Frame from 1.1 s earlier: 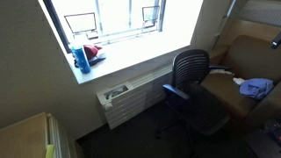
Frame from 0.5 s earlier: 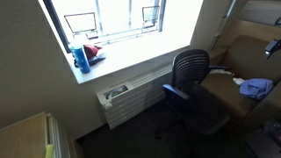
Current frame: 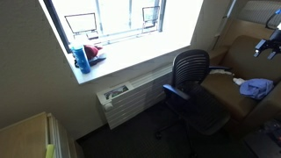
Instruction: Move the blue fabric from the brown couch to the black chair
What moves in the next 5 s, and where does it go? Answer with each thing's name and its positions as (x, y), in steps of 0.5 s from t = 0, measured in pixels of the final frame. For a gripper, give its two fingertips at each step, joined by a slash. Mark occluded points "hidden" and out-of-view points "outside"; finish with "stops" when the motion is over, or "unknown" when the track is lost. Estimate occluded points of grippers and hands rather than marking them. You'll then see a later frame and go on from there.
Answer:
gripper: (268, 58)/(256, 56) (263, 60)/(249, 58) (261, 64)/(247, 63) (261, 62)/(248, 61) (275, 63)/(261, 63) (269, 67)/(257, 64) (269, 80)/(258, 76) (263, 83)/(252, 79) (269, 88)/(257, 84) (270, 89)/(261, 85) (269, 86)/(266, 85)

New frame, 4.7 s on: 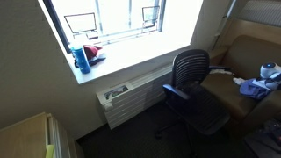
blue fabric shirt: (256, 88) (256, 87) (255, 84) (242, 72) (224, 60) (214, 56) (217, 55) (215, 45) (205, 36) (200, 54) (217, 70)
gripper: (270, 88)/(263, 86) (267, 85)/(266, 84) (254, 65)/(254, 65) (246, 47)/(246, 47) (234, 33)/(234, 33) (229, 35)/(228, 35) (232, 39)/(232, 39) (230, 7)/(230, 7) outside outside (242, 24)/(242, 24)

